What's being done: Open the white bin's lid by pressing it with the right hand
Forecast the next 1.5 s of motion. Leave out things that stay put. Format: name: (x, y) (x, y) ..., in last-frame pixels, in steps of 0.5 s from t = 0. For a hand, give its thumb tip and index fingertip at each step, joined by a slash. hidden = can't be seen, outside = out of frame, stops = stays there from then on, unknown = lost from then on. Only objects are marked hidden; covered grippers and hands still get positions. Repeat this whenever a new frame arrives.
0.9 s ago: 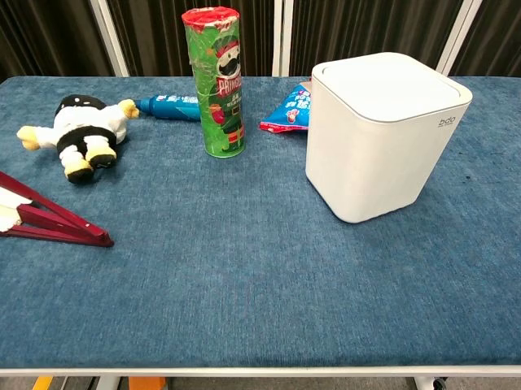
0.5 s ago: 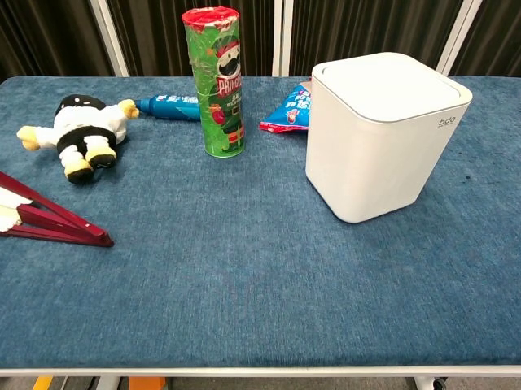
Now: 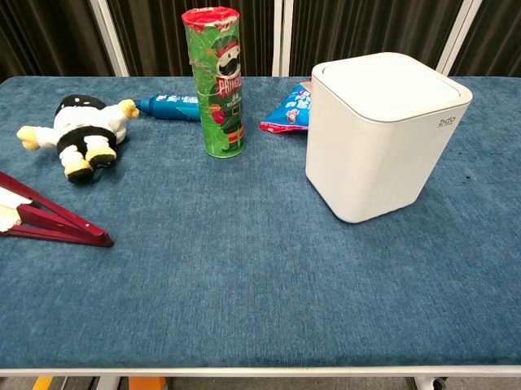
white bin lid: (389, 85) (388, 86) (387, 54) (374, 39)
right robot hand: outside (461, 137)/(411, 93) (474, 96)/(446, 31) outside

